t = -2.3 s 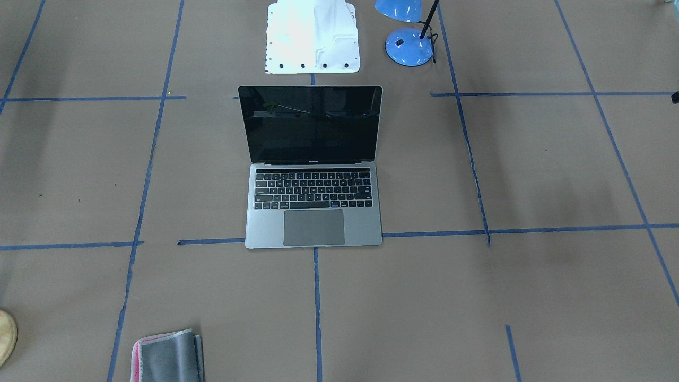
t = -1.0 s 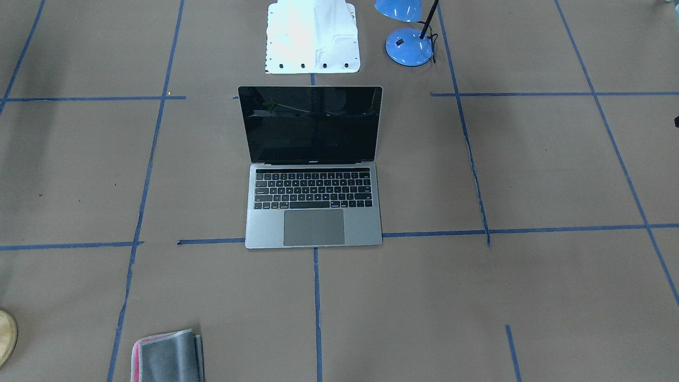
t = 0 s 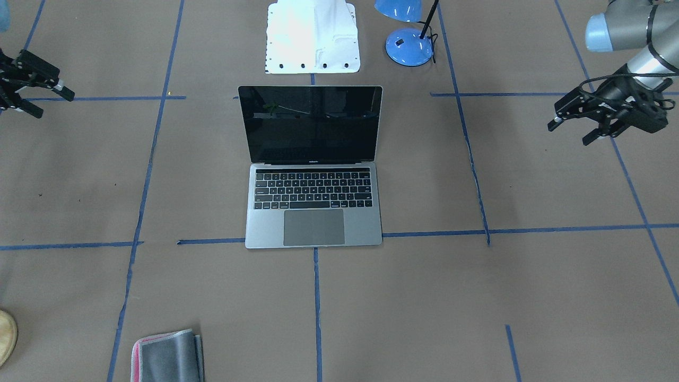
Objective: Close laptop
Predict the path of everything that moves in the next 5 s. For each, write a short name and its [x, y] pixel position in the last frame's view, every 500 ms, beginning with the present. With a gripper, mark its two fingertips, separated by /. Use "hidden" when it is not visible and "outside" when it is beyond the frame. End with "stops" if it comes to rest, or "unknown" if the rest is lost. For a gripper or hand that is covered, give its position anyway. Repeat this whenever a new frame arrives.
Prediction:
silver laptop: [312, 167] [312, 167] [312, 167] [312, 167] [312, 167] [312, 167] [312, 168] [312, 170] [312, 173] [312, 183] [313, 197]
robot's left gripper: [584, 144]/[552, 131] [516, 126]/[489, 109] [446, 113]/[420, 95] [394, 104]/[374, 89] [365, 97]/[365, 97] [360, 94]/[360, 94] [359, 93]/[359, 93] [362, 95]/[361, 95] [366, 103]/[366, 103] [365, 122]/[365, 122] [368, 157]/[368, 157]
robot's right gripper: [70, 99]/[41, 115] [154, 82]/[128, 98] [201, 70]/[176, 86] [235, 63]/[219, 75] [258, 72]/[258, 72] [270, 76]/[270, 76] [268, 86]/[268, 86] [270, 98]/[270, 98] [262, 111]/[262, 111] [255, 123]/[255, 123] [255, 146]/[255, 146]

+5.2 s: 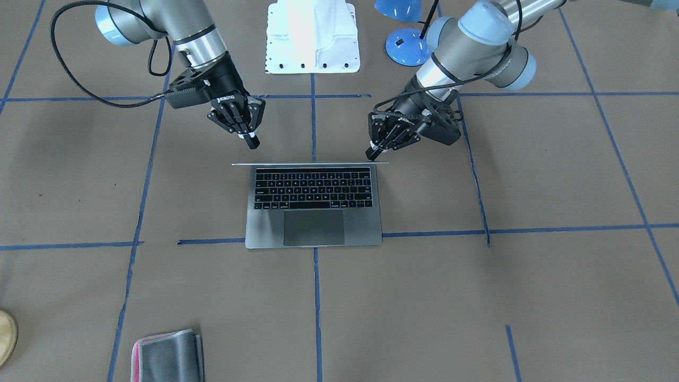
robot's left gripper: [370, 170]/[369, 170] [367, 197]/[367, 197] [370, 212]/[370, 212] [411, 200]/[385, 200] [512, 185]/[479, 181] [654, 171]/[614, 162] outside outside outside stops
robot's right gripper: [252, 160]/[252, 160] [250, 201]/[250, 201] [249, 212]/[246, 212] [245, 200]/[214, 195] [170, 179]/[126, 178] [37, 167]/outside outside outside outside stops

